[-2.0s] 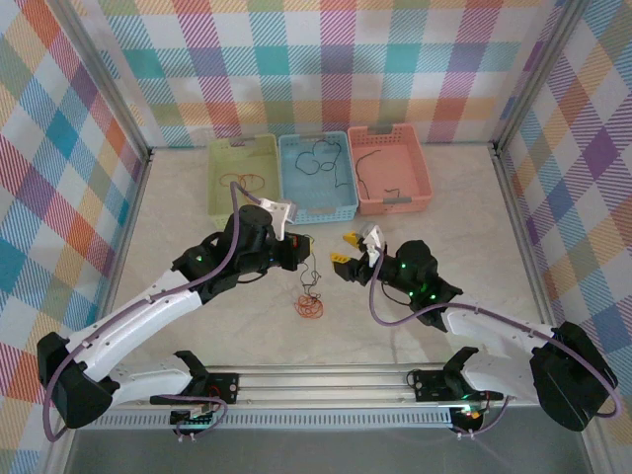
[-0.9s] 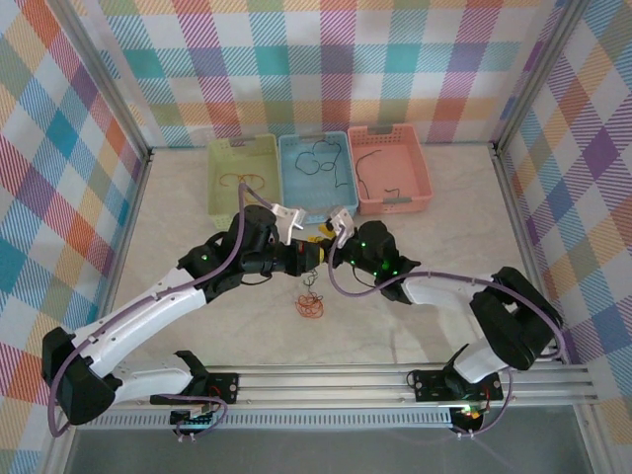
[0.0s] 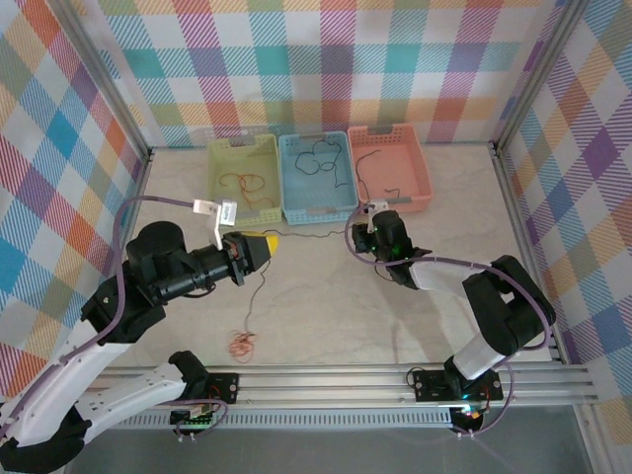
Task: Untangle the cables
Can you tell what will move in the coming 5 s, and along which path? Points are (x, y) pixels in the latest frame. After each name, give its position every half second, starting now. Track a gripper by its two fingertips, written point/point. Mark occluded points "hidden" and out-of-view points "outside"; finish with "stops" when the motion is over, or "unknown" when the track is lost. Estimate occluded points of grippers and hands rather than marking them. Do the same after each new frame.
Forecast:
black cable: (279, 256) (312, 243) (310, 243) (293, 247) (285, 270) (297, 265) (293, 259) (285, 253) (276, 246) (275, 224) (279, 214)
orange cable: (242, 346) (330, 267) (330, 279) (311, 274) (304, 286) (305, 292) (302, 287) (296, 278) (290, 270) (286, 277) (291, 292)
robot's left gripper: (279, 238)/(280, 238) (287, 231)/(287, 231) (273, 228)/(274, 228) (269, 222)/(269, 222) (288, 226)/(289, 226) (298, 231)/(299, 231) (300, 236)/(300, 236) (302, 236)/(302, 236) (285, 203)/(285, 203) (279, 176)/(279, 176) (269, 150)/(270, 150)
robot's right gripper: (355, 227)/(359, 226) (363, 231)/(376, 231) (381, 231)/(394, 235) (390, 233)/(402, 239) (327, 241)/(335, 230) (297, 278)/(301, 262) (290, 273)/(295, 254) (281, 270)/(284, 256) (278, 272)/(280, 261) (279, 266)/(281, 258) (286, 270)/(290, 261)

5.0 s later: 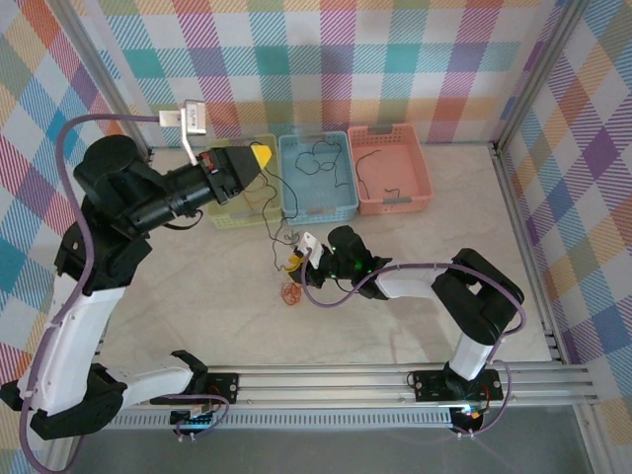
black cable: (279, 214) (293, 212) (303, 225) (306, 190) (309, 163) (311, 172) stops
robot's left gripper: (270, 150)/(270, 150) (287, 166)/(287, 166) (298, 184)/(298, 184) (305, 158)/(305, 158) (302, 98)/(302, 98) (297, 161)/(321, 152) (252, 212)/(273, 206) (252, 250)/(271, 244) (251, 257)/(271, 251) (247, 259)/(267, 253) (244, 261)/(264, 255)
robot's right gripper: (286, 270)/(290, 261) (299, 262)/(306, 251) (307, 256)/(314, 243) (325, 247)/(336, 237) (336, 242)/(349, 234) (332, 243)/(345, 234) (315, 252)/(327, 241) (298, 266)/(307, 256) (294, 280)/(301, 270) (289, 285)/(295, 274) (292, 278)/(292, 277)

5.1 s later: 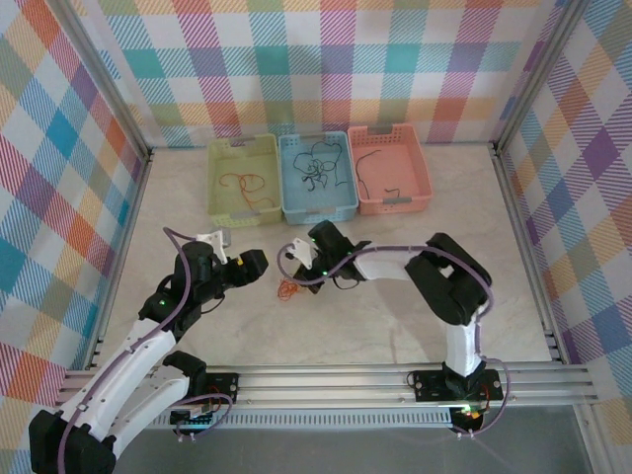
orange cable: (289, 288) (295, 274) (295, 273) (295, 267) (295, 261) (296, 258) (302, 275) (308, 293) (311, 300) (303, 277) (295, 255)
robot's left gripper: (245, 261)/(264, 255) (266, 265)/(279, 260) (284, 263)/(298, 261) (272, 262)/(294, 262) (269, 249)/(292, 249) (246, 237)/(267, 233) (258, 241)/(277, 239) (287, 258)/(305, 267) (296, 255)/(313, 266) (305, 224)/(318, 230) (278, 214)/(286, 215)
robot's right gripper: (294, 278)/(294, 278) (303, 260)/(304, 260) (305, 256)/(305, 256) (304, 258)/(305, 258) (305, 259)/(305, 258) (315, 256)/(315, 256) (319, 255)/(319, 254) (319, 252)/(319, 251) (315, 247)/(316, 247) (315, 257)/(315, 257) (346, 262)/(347, 261)

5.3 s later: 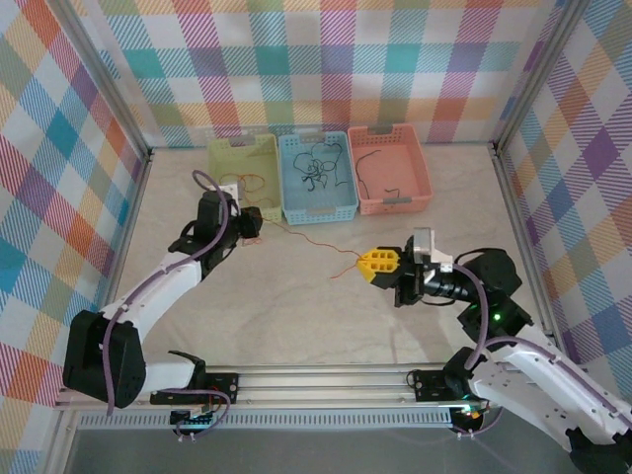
orange cable: (290, 240) (310, 231) (329, 224) (318, 222) (251, 243) (259, 250) (263, 253) (264, 253) (269, 247) (299, 242) (356, 239)
robot's left gripper: (249, 214)/(256, 212) (221, 225)/(230, 221) (215, 228)/(224, 224) (224, 228)/(227, 227) (244, 213)/(246, 212) (270, 223)/(272, 223) (270, 224)/(272, 224) (269, 223)/(271, 223) (267, 222)/(270, 222) (238, 226)/(246, 225) (219, 231)/(226, 229)
robot's right gripper: (358, 262)/(358, 261) (405, 248)/(405, 247) (474, 221)/(475, 221) (447, 208)/(448, 208) (346, 232)/(369, 217) (297, 263)/(308, 246) (273, 274)/(281, 254) (259, 275)/(263, 259) (260, 261)/(260, 260) (326, 224)/(326, 223) (379, 205)/(380, 205)

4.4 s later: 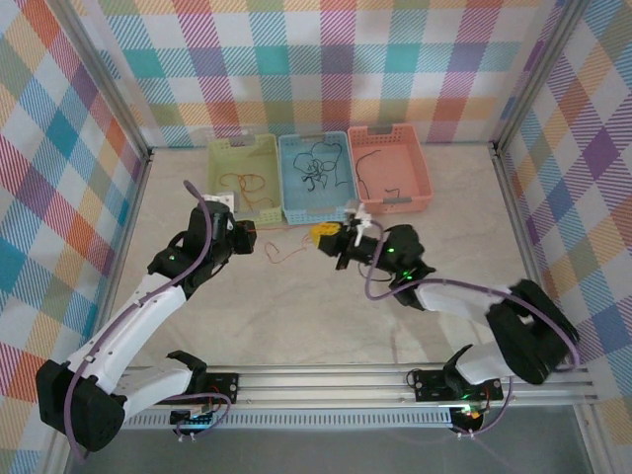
orange cable: (285, 242) (355, 240) (360, 233) (406, 240) (324, 163) (270, 165) (254, 178) (250, 189) stops
robot's left gripper: (243, 227)/(251, 226) (220, 229)/(228, 227) (209, 236)/(220, 233) (200, 245)/(221, 238) (204, 250)/(226, 240) (197, 255)/(221, 242) (196, 256)/(221, 244) (188, 254)/(220, 238) (188, 241)/(223, 229) (204, 239)/(238, 239) (203, 234)/(236, 233)
robot's right gripper: (310, 232)/(310, 231) (370, 208)/(370, 208) (407, 196)/(407, 195) (410, 180)/(411, 180) (336, 107)/(336, 107) (251, 95)/(252, 94) (237, 140)/(237, 140) (246, 169)/(263, 162) (325, 200)/(352, 185) (406, 239)/(441, 234) (421, 235)/(454, 236)

